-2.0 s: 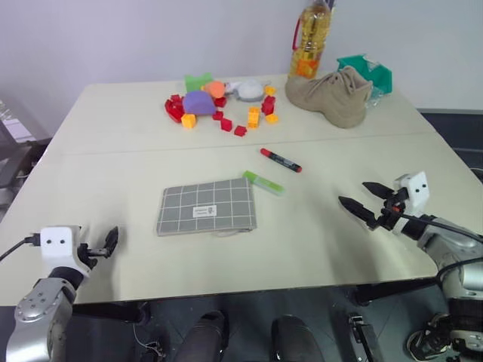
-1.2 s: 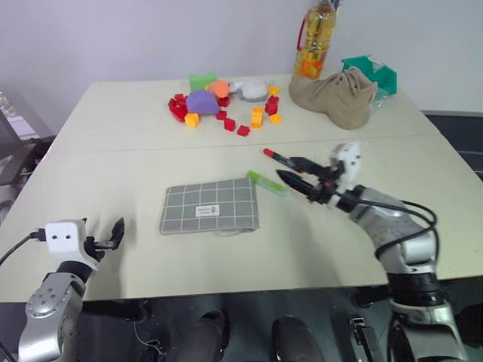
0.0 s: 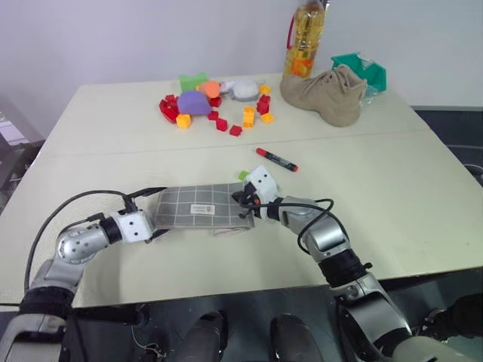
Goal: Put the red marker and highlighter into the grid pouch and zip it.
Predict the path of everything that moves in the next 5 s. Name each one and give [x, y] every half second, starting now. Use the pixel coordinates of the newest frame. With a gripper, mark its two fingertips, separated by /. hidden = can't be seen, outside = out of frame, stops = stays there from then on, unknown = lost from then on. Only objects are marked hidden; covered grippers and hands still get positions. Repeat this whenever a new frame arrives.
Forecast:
gray grid pouch: [204, 206] [203, 204] [180, 180] [187, 168] [199, 166] [202, 168] [208, 177] [201, 170] [198, 165] [196, 161] [195, 159]
left gripper: [168, 188]/[171, 228] [174, 199]/[171, 206] [145, 199]/[147, 204] [152, 193]/[155, 198] [166, 189]/[169, 195] [167, 189]/[170, 195] [183, 192]/[186, 192] [168, 189]/[171, 194] [164, 184]/[167, 190] [162, 181]/[165, 188] [162, 179]/[165, 186]
right gripper: [232, 196]/[235, 193] [232, 195]/[235, 192] [235, 174]/[254, 157] [228, 175]/[249, 157] [220, 166]/[244, 151] [226, 169]/[231, 166] [189, 192]/[192, 189] [210, 180]/[214, 177] [214, 180]/[225, 171] [215, 175]/[225, 167] [213, 169]/[217, 166]

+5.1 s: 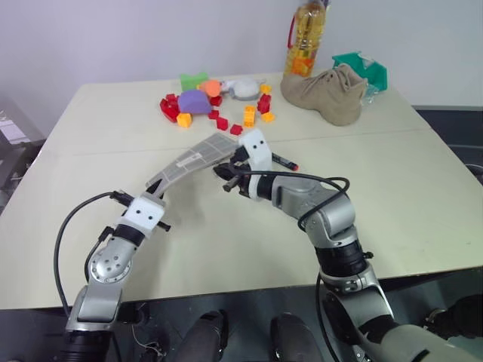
gray grid pouch: [195, 159] [198, 165] [199, 165] [192, 164] [190, 162] [195, 159] [199, 160] [202, 162] [207, 165] [213, 170] [217, 178]
green highlighter: hidden hidden hidden hidden [260, 181] [257, 170] [253, 160] [250, 167] [252, 173] [257, 180] [254, 189]
left gripper: [162, 179]/[165, 186] [166, 180]/[169, 187] [165, 181]/[168, 187] [159, 180]/[163, 187] [158, 178]/[162, 184] [165, 177]/[168, 183] [169, 176]/[173, 183] [172, 176]/[175, 183] [176, 179]/[179, 185] [182, 182]/[184, 189] [185, 185]/[187, 192]
right gripper: [213, 168]/[216, 166] [195, 180]/[198, 178] [205, 186]/[211, 179] [235, 188]/[247, 176] [256, 189]/[269, 175] [260, 181]/[269, 174] [257, 174]/[267, 165] [253, 180]/[263, 171] [253, 183]/[262, 174] [255, 188]/[263, 179] [259, 196]/[266, 183]

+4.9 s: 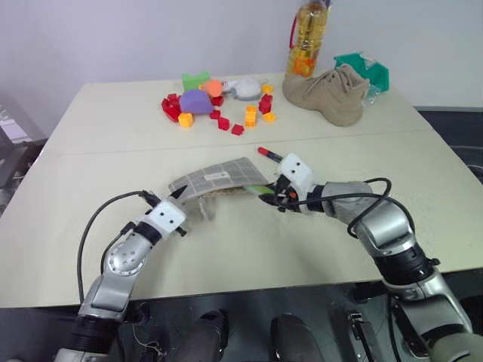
gray grid pouch: [219, 178] [211, 179] [204, 173] [206, 167] [207, 161] [210, 164] [210, 163] [225, 167] [234, 161] [250, 151] [251, 152]
green highlighter: [259, 190] [235, 186] [219, 177] hidden hidden hidden hidden hidden hidden hidden hidden
red and black marker: [278, 159] [278, 159] [274, 159] [264, 160] [254, 160] [245, 175] [245, 176] [239, 176] [232, 167] [246, 150] hidden
left gripper: [187, 185]/[189, 192] [179, 185]/[181, 192] [170, 181]/[173, 188] [172, 175]/[175, 181] [173, 169]/[177, 175] [175, 171]/[179, 177] [176, 173]/[180, 178] [196, 175]/[198, 181] [195, 175]/[199, 179] [211, 158]/[216, 159] [213, 157]/[218, 159]
right gripper: [258, 196]/[265, 186] [260, 198]/[271, 174] [271, 187]/[284, 165] [270, 180]/[278, 165] [269, 173]/[272, 165] [261, 186]/[265, 177] [263, 186]/[266, 179] [250, 181]/[253, 174] [247, 185]/[259, 150] [229, 190]/[244, 163] [233, 174]/[248, 159]

